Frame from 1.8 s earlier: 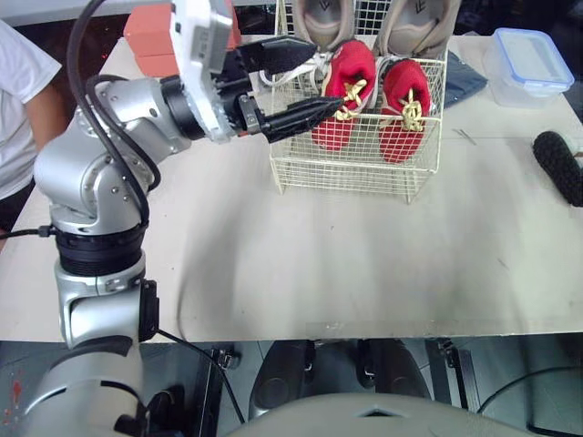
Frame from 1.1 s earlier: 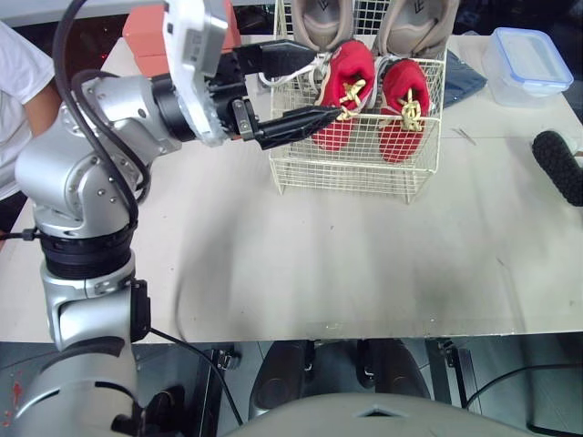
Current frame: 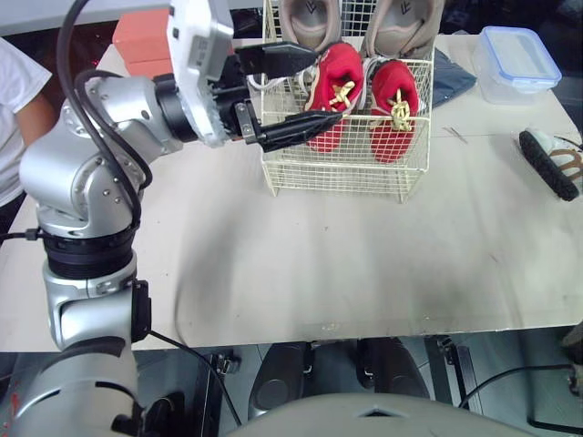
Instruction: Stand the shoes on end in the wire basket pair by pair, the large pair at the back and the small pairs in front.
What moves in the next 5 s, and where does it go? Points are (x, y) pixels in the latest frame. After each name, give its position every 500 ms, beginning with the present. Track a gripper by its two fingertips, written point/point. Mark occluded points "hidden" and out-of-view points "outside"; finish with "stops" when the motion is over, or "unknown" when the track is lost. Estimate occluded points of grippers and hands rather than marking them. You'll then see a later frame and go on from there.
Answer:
white and brown sneaker with dark laces: (557, 163) (553, 166) (549, 170) (546, 170) (514, 118) (482, 65) (417, 93) (366, 139) (361, 130) (375, 102) (379, 99)
left gripper: (320, 55)/(343, 115) (321, 57)/(345, 117) (323, 60)/(346, 119) (323, 60)/(346, 119) (311, 63)/(329, 122) (298, 65)/(311, 124) (306, 73)/(317, 131) (339, 118)/(347, 170) (343, 124)/(353, 149) (350, 100)/(362, 119) (357, 99)/(369, 118)
right gripper: outside outside (547, 190)/(567, 181) (556, 187)/(567, 181) (547, 136)/(557, 123) (539, 85)/(547, 64) (479, 97)/(485, 83) (408, 126)/(415, 129) (401, 142)/(417, 121) (408, 134)/(437, 91) (403, 91)/(425, 85)

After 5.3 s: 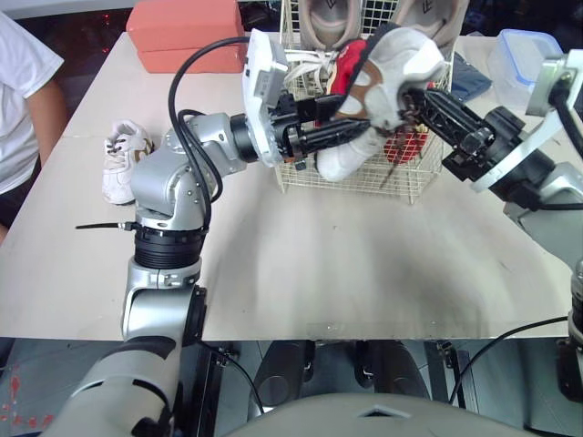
white and brown sneaker with dark laces: (381, 100) (428, 77) (419, 130) (418, 134) (417, 138) stops
white and brown sneaker: (124, 166) hidden hidden hidden hidden (124, 166) (123, 163) (122, 159) (141, 72) (310, 43) (354, 53)
left gripper: (359, 102)/(371, 124) (320, 112)/(336, 157) (327, 106)/(343, 153) (264, 114)/(285, 148) (201, 121)/(227, 144) (138, 128)/(169, 139) (130, 154)/(149, 157) (117, 166)/(127, 165) (136, 81)/(145, 82) (285, 29)/(300, 34) (309, 42)/(325, 63)
right gripper: (406, 91)/(421, 89) (454, 64)/(470, 56) (434, 138)/(448, 130) (414, 162)/(432, 137) (395, 186)/(416, 144) (376, 209)/(400, 150) (371, 205)/(393, 147) (369, 203)/(393, 147) (373, 186)/(400, 131) (349, 84)/(379, 63) (349, 66)/(378, 57)

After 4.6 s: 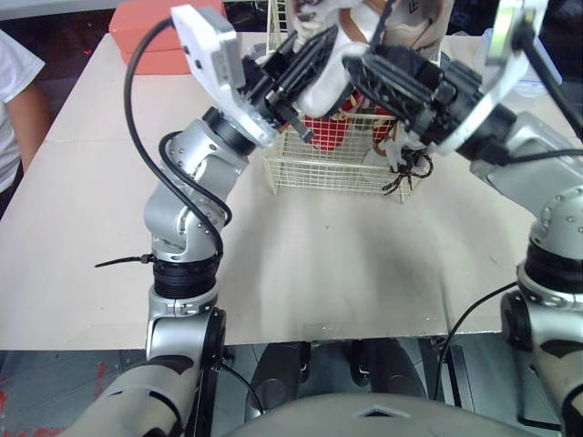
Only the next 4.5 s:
white and brown sneaker: (351, 41) (355, 56) (355, 86) (348, 130) (344, 150) (340, 138) (331, 108) (328, 84) (326, 97) (322, 127)
left gripper: (321, 22)/(338, 26) (306, 47)/(321, 72) (306, 69)/(312, 109) (320, 92)/(312, 133) (321, 114)/(314, 145) (316, 109)/(316, 126) (309, 82)/(314, 100) (306, 61)/(313, 81) (308, 77)/(313, 97) (308, 111)/(312, 130)
right gripper: (343, 59)/(373, 47) (351, 68)/(379, 59) (354, 103)/(380, 89) (351, 159)/(374, 134) (348, 179)/(371, 152) (369, 179)/(395, 146) (426, 175)/(457, 128) (460, 172)/(495, 116) (460, 174)/(494, 117) (458, 178)/(492, 123)

